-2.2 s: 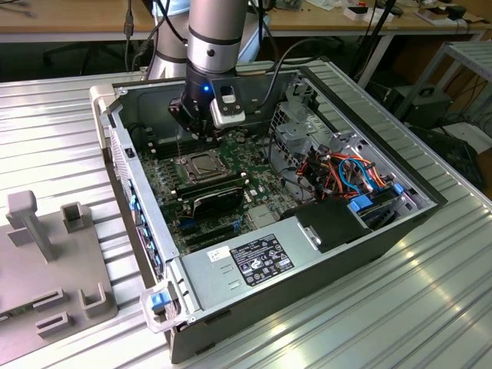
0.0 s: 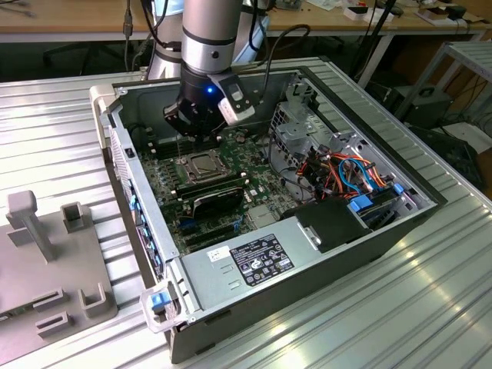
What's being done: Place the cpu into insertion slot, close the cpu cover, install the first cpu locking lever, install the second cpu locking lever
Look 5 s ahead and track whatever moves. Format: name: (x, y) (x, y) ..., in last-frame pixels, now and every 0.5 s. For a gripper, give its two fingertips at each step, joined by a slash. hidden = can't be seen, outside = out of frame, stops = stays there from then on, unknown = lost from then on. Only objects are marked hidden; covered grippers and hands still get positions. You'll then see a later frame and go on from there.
gripper: (198, 147)/(198, 147) (198, 147)/(198, 147) (198, 147)/(198, 147) (198, 147)/(197, 147) (192, 149)/(192, 149) (187, 149)/(187, 149) (180, 149)/(180, 149) (177, 148)/(177, 148) (175, 145)/(174, 145) stops

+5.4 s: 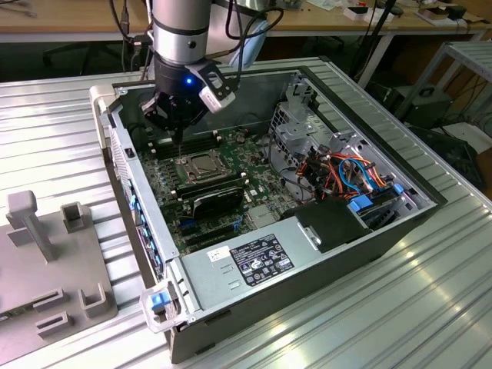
metal CPU locking lever: (180, 147) (188, 147) (192, 148) stops
gripper: (178, 140)/(178, 140) (181, 139)/(181, 139) (182, 139)/(182, 139) (182, 140)/(182, 140) (182, 140)/(182, 140) (185, 142)/(184, 142) (189, 143)/(189, 143) (190, 143)/(190, 143) (193, 143)/(193, 143) stops

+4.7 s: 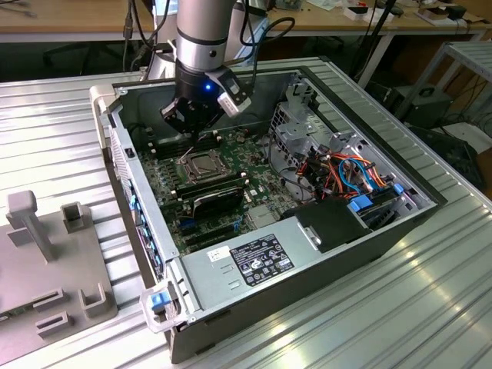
gripper: (193, 142)/(193, 142) (195, 141)/(194, 141) (196, 141)/(196, 142) (204, 142)/(204, 142) (206, 145)/(205, 145) (206, 147)/(206, 147) stops

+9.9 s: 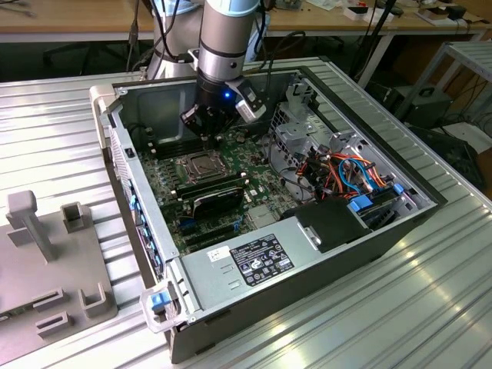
gripper: (208, 144)/(208, 144) (209, 143)/(209, 143) (209, 144)/(209, 144) (210, 144)/(209, 144) (210, 144)/(209, 144) (210, 144)/(210, 144) (214, 150)/(213, 150) (215, 149)/(215, 149) (216, 150)/(216, 150) (219, 153)/(218, 153) (222, 157)/(222, 158)

